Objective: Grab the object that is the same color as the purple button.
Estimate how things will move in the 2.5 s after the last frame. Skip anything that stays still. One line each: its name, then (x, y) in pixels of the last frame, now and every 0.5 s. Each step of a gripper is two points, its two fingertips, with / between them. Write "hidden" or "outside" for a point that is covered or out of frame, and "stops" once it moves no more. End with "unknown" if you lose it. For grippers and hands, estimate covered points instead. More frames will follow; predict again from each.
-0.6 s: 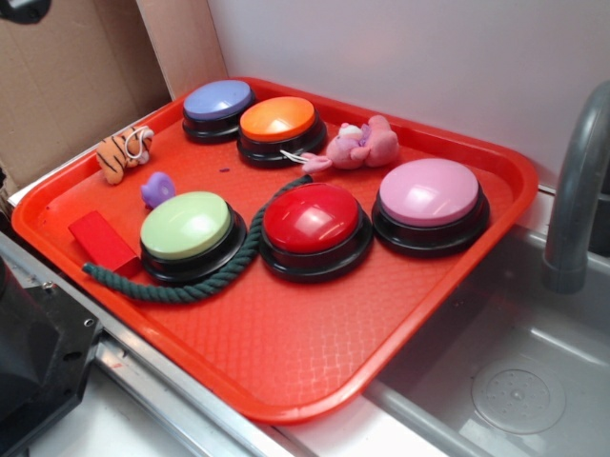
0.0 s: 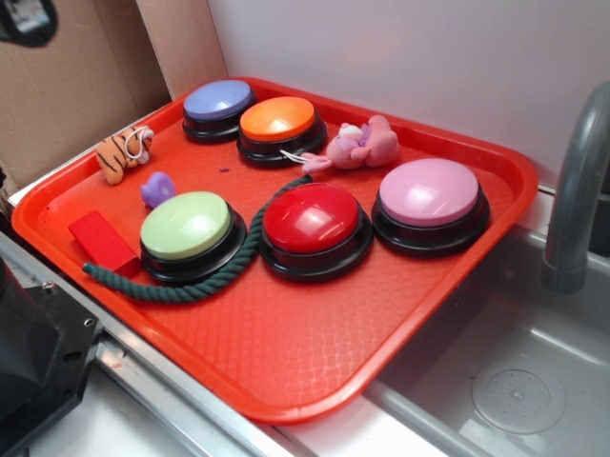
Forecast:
small purple toy duck: (158, 191) (158, 191) (158, 191) (157, 191) (152, 189) (146, 190)
robot's right gripper: outside/(45, 44) (21, 90)/(95, 85) (75, 155)/(146, 143) (109, 186)/(175, 178) (126, 203)/(181, 192) (136, 202)/(170, 195)

